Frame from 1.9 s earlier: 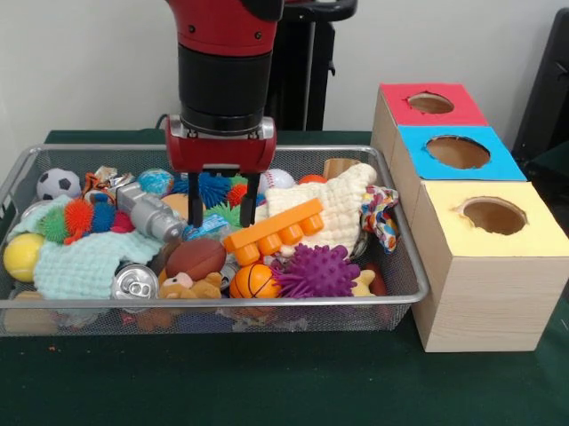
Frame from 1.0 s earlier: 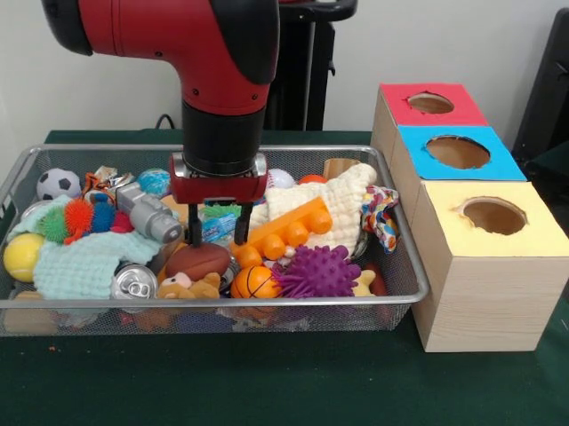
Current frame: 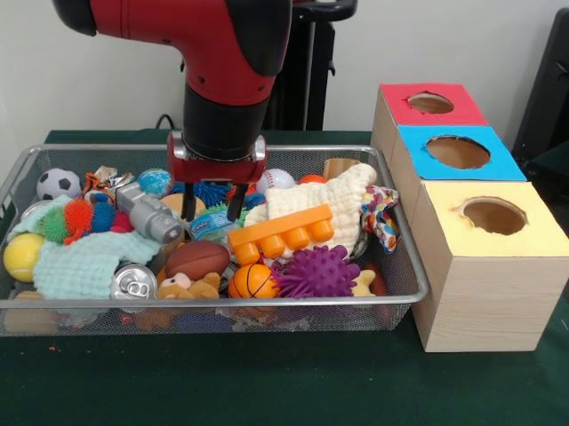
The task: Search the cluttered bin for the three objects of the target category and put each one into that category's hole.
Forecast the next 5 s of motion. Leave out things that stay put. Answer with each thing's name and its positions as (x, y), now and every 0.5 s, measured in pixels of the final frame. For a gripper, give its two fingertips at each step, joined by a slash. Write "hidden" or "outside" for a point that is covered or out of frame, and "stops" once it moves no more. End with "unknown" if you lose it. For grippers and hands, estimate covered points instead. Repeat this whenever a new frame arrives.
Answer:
crushed clear plastic bottle: (220, 233) (217, 240) (218, 243) (220, 246) (223, 248) (225, 248) (226, 248) (232, 245) (258, 229) (260, 206) (269, 168)
orange toy brick: (282, 233) (280, 233) (280, 233) (282, 233) (284, 233) (284, 233) (284, 233) (287, 233) (319, 233) stops
silver plastic toy: (148, 213) (146, 208) (163, 206) (177, 205) (179, 204) (180, 204) (180, 204) (183, 200) stops
small orange basketball: (253, 286) (253, 286) (253, 286) (253, 286) (253, 286) (253, 286) (254, 286) (258, 286) (264, 282) (252, 285) (252, 285)
gripper: (223, 221)/(190, 222) (210, 228)/(178, 229) (210, 235)/(178, 236) (220, 231)/(189, 233) (224, 245)/(194, 247) (226, 247)/(198, 249) (227, 247)/(200, 249) (230, 240)/(206, 241) (253, 221)/(233, 220) (244, 190)/(223, 187) (243, 149)/(221, 145)

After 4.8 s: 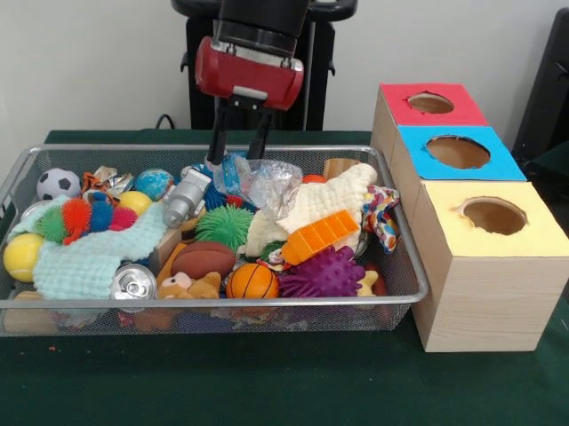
crushed clear plastic bottle: (256, 180) (299, 140) (340, 102) (373, 75) (402, 55) (420, 48) (420, 56) (424, 58) (434, 50) (441, 62) (451, 88)
gripper: (241, 165)/(219, 161) (270, 119)/(248, 116) (332, 86)/(312, 84) (356, 61)/(336, 60) (384, 40)/(363, 40) (406, 37)/(386, 37) (406, 44)/(387, 44) (408, 52)/(391, 51) (423, 34)/(406, 32) (429, 51)/(411, 48) (438, 74)/(420, 71)

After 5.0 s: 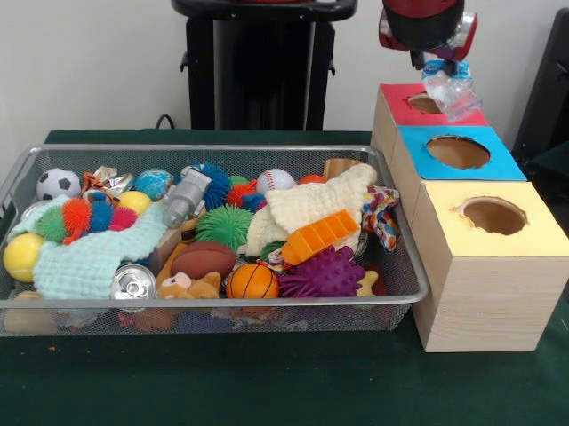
crushed clear plastic bottle: (451, 88) (465, 97) (453, 105) (439, 111) (431, 114) (433, 120) (443, 123) (453, 128) (454, 132) (452, 131) hidden
gripper: (438, 74)/(420, 71) (450, 82)/(431, 80) (440, 95)/(421, 92) (429, 96)/(411, 93) (416, 99)/(398, 95) (421, 105)/(404, 102) (431, 107)/(413, 104) (439, 109)/(420, 107) (446, 118)/(416, 114) (448, 116)/(418, 112) (453, 107)/(421, 104)

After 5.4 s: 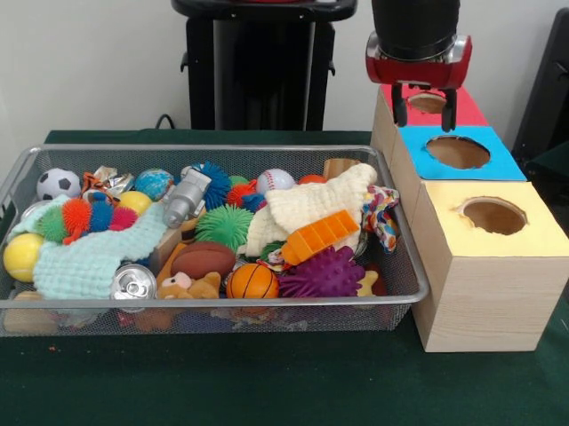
gripper: (441, 124)/(407, 121) (394, 146)/(359, 142) (328, 153)/(291, 144) (285, 156)/(247, 144) (262, 159)/(222, 144) (227, 178)/(187, 161) (185, 205)/(145, 189) (140, 216)/(103, 199) (112, 224)/(77, 208) (96, 238)/(64, 224) (80, 265)/(48, 252)

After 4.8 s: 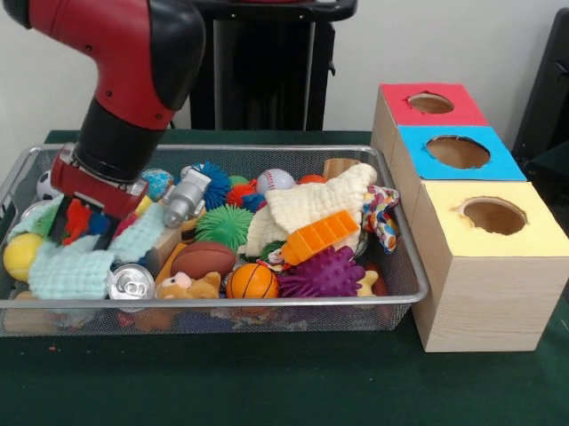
mint green cloth: (84, 254) (82, 262) (79, 270) (92, 266) (121, 258) (151, 246) (170, 237) (186, 226) (204, 212) (213, 208) (190, 210)
orange toy brick: (320, 237) (320, 237) (320, 237) (321, 237) (327, 236) (332, 237) stops
silver plastic toy: (187, 197) (184, 198) (182, 198) (184, 197) (187, 196) hidden hidden hidden hidden (199, 181) (193, 183)
multicolored spiky caterpillar toy: (87, 221) (82, 232) (79, 236) (88, 234) (116, 216) (146, 202) (164, 193) (171, 178) (170, 184) (165, 183) (154, 185)
colorful patterned cloth: hidden hidden hidden hidden (127, 258) (150, 253) (174, 248) (192, 244) (211, 239) (218, 234) (198, 237)
crushed black soda can: (132, 286) (134, 286) (135, 285) (150, 284) (162, 284) (169, 283) (173, 283) (180, 282) (192, 281) (195, 282) (187, 284)
small orange basketball: (252, 285) (254, 285) (254, 285) (263, 282) (272, 281) (279, 280) (282, 280) (284, 279) (285, 276) (286, 274) (280, 275)
brown toy football: (204, 261) (204, 261) (204, 261) (209, 262) (218, 262) (228, 261) (232, 261) hidden (242, 257) stops
gripper: (86, 254)/(53, 240) (82, 282)/(50, 270) (58, 300)/(57, 299) (80, 289)/(80, 289) (139, 263)/(139, 263) (187, 250)/(187, 250) (196, 243)/(196, 243) (209, 237)/(209, 237) (219, 234)/(219, 234) (225, 230)/(225, 230) (208, 229)/(208, 229)

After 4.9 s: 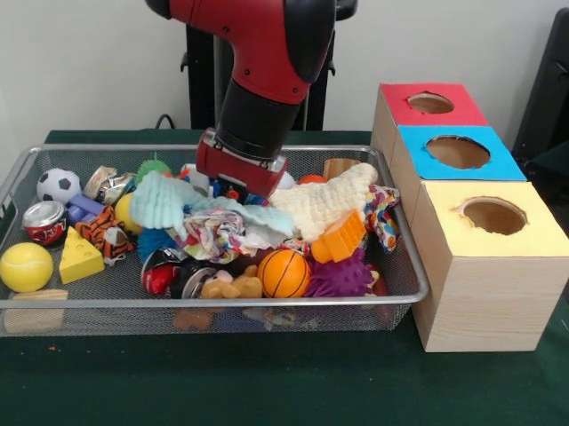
mint green cloth: (207, 209) (149, 211) (83, 214) (55, 215) (57, 215) (61, 227) (64, 242) stops
silver plastic toy: (197, 181) (182, 189) (178, 191) (176, 192) (176, 192) (176, 192) (176, 192) (176, 192) (175, 192) (172, 185) (155, 187)
multicolored spiky caterpillar toy: (160, 185) (140, 185) (128, 181) (121, 180) (117, 180) (111, 182) (106, 185) stops
colorful patterned cloth: (212, 235) (167, 241) (69, 250) (27, 251) (29, 255) (34, 266) (37, 277) stops
crushed black soda can: (194, 283) (170, 285) (152, 287) stops
small orange basketball: (284, 273) (273, 279) stops
brown toy football: (242, 256) (231, 256) stops
gripper: (214, 229)/(214, 229) (159, 227)/(159, 227) (83, 221)/(83, 221) (58, 225)/(38, 213) (72, 245)/(44, 230) (94, 238)/(63, 223) (126, 220)/(92, 206) (183, 225)/(154, 214) (220, 215)/(194, 206) (223, 193)/(197, 182) (204, 177)/(180, 165)

